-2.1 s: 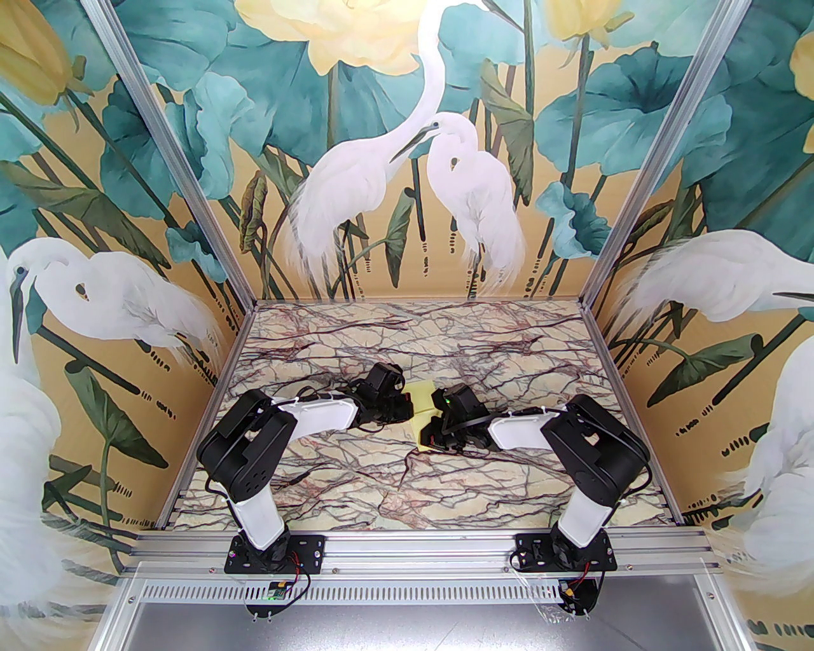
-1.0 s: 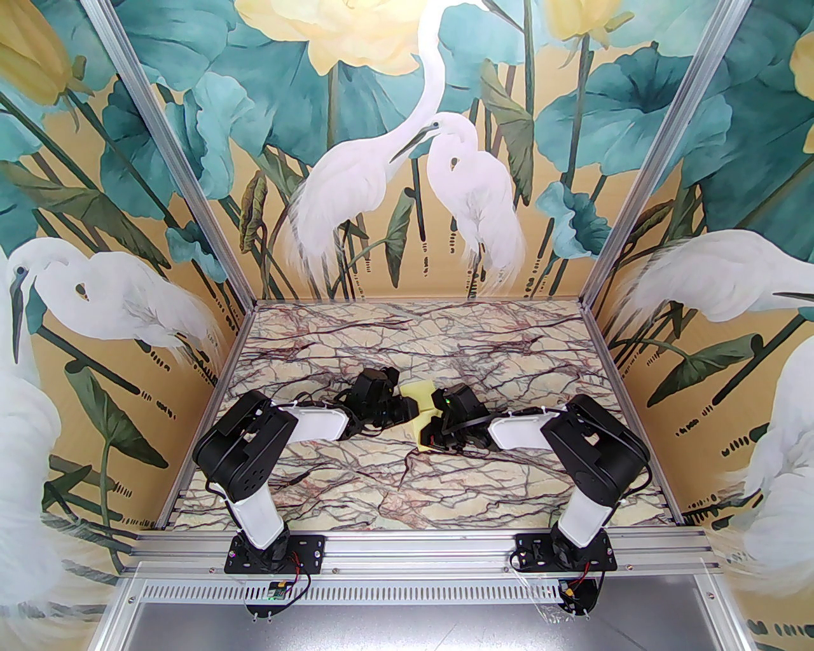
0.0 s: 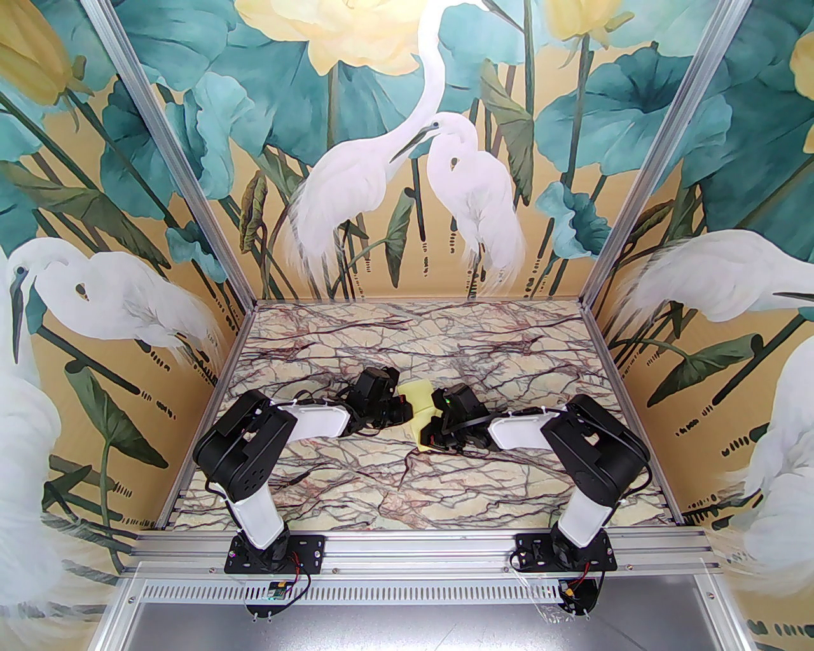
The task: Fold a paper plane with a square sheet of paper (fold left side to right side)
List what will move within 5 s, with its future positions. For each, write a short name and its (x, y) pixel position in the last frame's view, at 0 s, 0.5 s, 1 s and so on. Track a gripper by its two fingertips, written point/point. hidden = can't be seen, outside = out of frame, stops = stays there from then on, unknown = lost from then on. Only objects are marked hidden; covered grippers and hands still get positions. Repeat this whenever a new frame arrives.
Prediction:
left gripper: (411, 417)/(411, 413) (412, 417)/(412, 413) (412, 417)/(412, 413) (413, 416)/(413, 412) (413, 415)/(413, 411) (414, 414)/(414, 411) (415, 414)/(415, 411) (416, 414)/(416, 410) (421, 417)/(421, 413) (427, 422)/(427, 419) (426, 428)/(426, 424)
right gripper: (421, 440)/(421, 444) (422, 439)/(422, 443) (423, 434)/(423, 437) (424, 421)/(424, 425) (426, 413)/(426, 417) (428, 409)/(428, 413) (431, 407)/(431, 411) (428, 414)/(428, 418) stops

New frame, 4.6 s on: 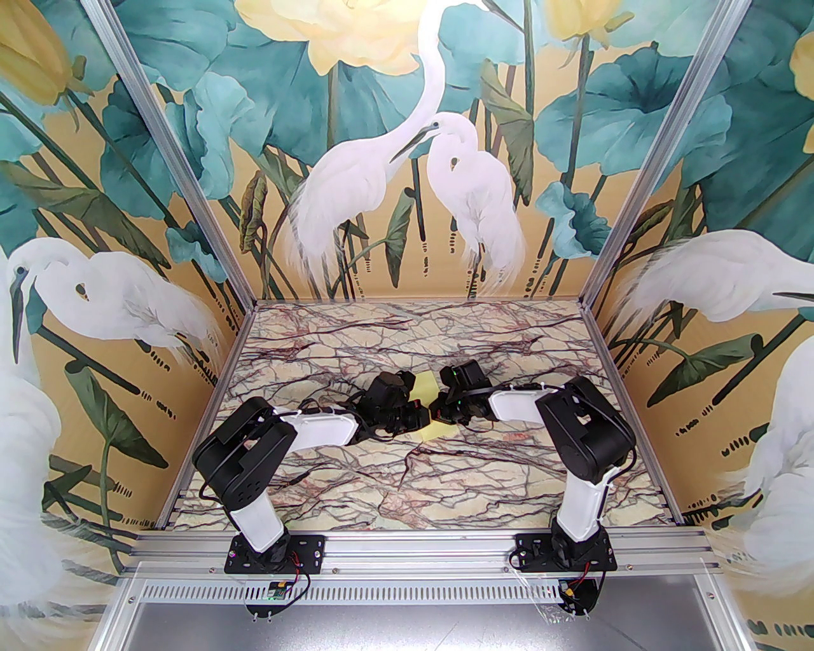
left gripper: (429, 423)/(429, 420) (425, 429)/(425, 425) (424, 433)/(424, 429) (426, 435)/(426, 431) (427, 436)/(427, 432) (428, 436)/(428, 433) (429, 437)/(429, 433) (430, 437)/(430, 434) (434, 431)/(434, 427) (430, 440)/(430, 436) (425, 453)/(425, 449)
right gripper: (430, 414)/(430, 418) (429, 414)/(430, 418) (429, 414)/(430, 418) (429, 414)/(430, 418) (434, 409)/(434, 413) (440, 402)/(440, 405) (438, 404)/(438, 408) stops

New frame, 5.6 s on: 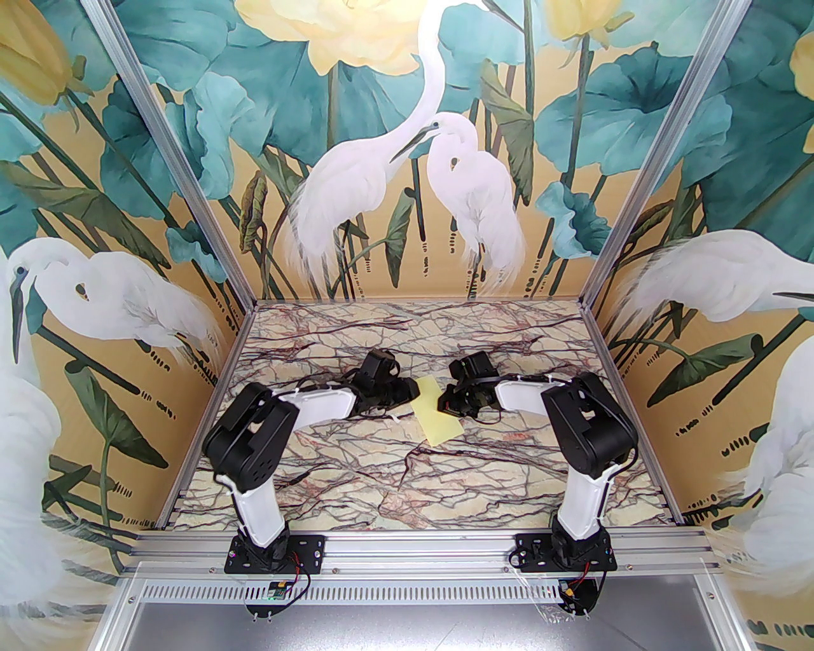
yellow paper sheet: (432, 409) (432, 409) (432, 409) (431, 410) (415, 398) (399, 400) (385, 406) (382, 408) (382, 408) (383, 409) (391, 413)
left gripper: (418, 395)/(418, 392) (422, 394)/(422, 390) (425, 397)/(425, 393) (425, 416)/(425, 412) (414, 406)/(414, 402) (405, 408)/(404, 403) (398, 413)/(396, 409) (389, 412)/(389, 406) (360, 419)/(360, 414) (366, 420)/(366, 415) (378, 424)/(377, 419)
right gripper: (438, 407)/(439, 411) (436, 408)/(437, 411) (435, 408)/(435, 412) (434, 408)/(435, 412) (440, 387)/(441, 393) (449, 387)/(450, 393) (458, 394)/(460, 399) (433, 407)/(434, 412) (385, 413)/(385, 417) (381, 414)/(381, 418) (390, 416)/(390, 420)

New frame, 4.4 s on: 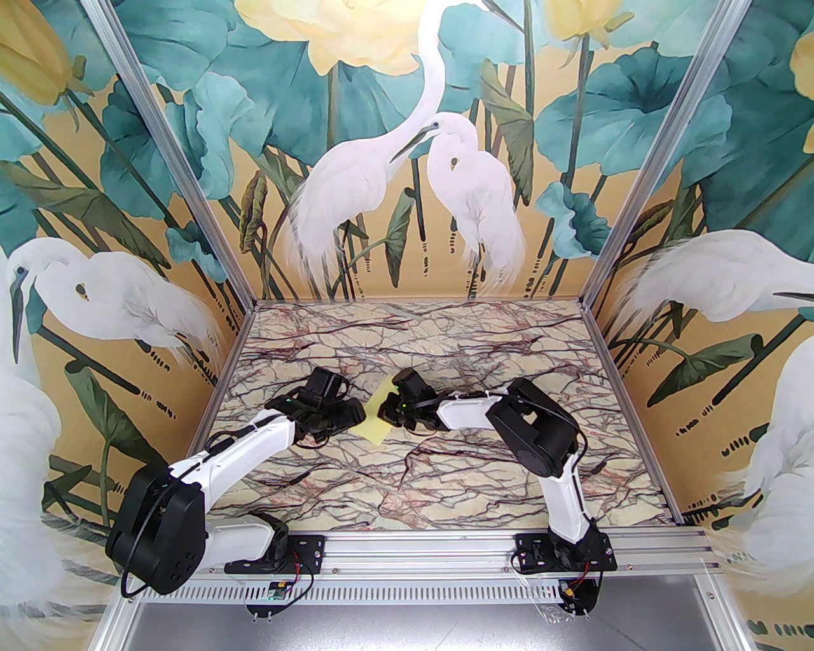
yellow paper sheet: (382, 408) (390, 412) (394, 415) (397, 417) (399, 418) stops
left gripper: (364, 420)/(364, 414) (376, 423)/(375, 418) (386, 426)/(385, 421) (388, 429)/(387, 424) (388, 431)/(387, 426) (394, 425)/(393, 420) (405, 413)/(403, 408) stops
right gripper: (379, 413)/(379, 417) (388, 416)/(388, 420) (392, 418)/(392, 422) (395, 416)/(395, 420) (402, 418)/(402, 422) (406, 421)/(406, 425) (408, 421)/(408, 425) stops

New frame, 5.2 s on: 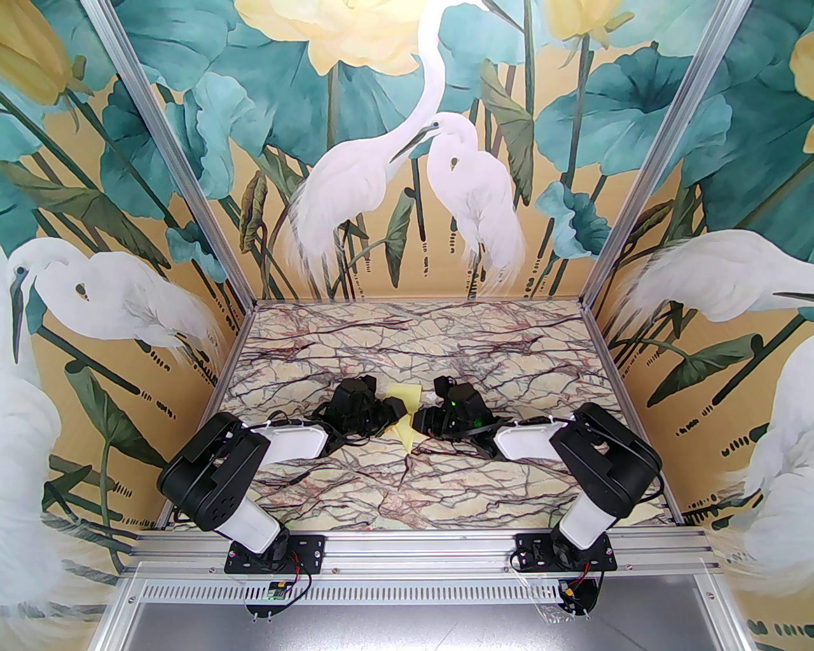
left gripper: (407, 413)/(406, 409) (406, 417)/(405, 412) (405, 432)/(404, 426) (407, 439)/(406, 434) stops

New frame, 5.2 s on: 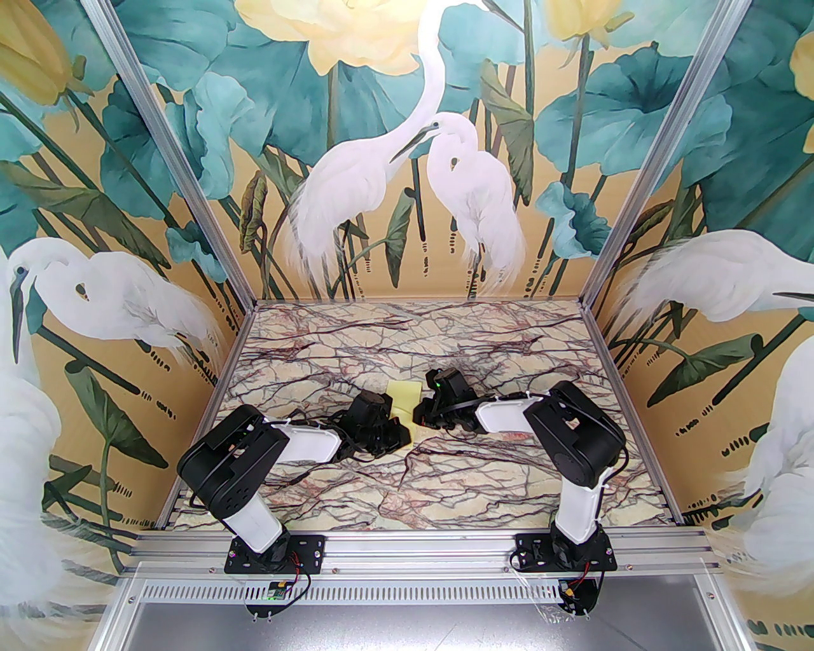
left gripper: (411, 442)/(410, 439) (412, 445)/(412, 441) (413, 449)/(413, 445) (410, 445)/(409, 440) (405, 412)/(404, 407) (403, 417)/(402, 412) (401, 418)/(399, 414) (401, 418)/(399, 414) (401, 418)/(399, 414) (401, 418)/(400, 414) (408, 415)/(408, 410)
right gripper: (413, 418)/(413, 422) (413, 418)/(413, 421) (412, 417)/(412, 421) (411, 417)/(411, 421) (411, 417)/(411, 421) (411, 417)/(411, 421) (412, 415)/(413, 419) (408, 422)/(409, 426) (404, 432)/(405, 436) (405, 438)/(406, 442) (406, 439)/(407, 443)

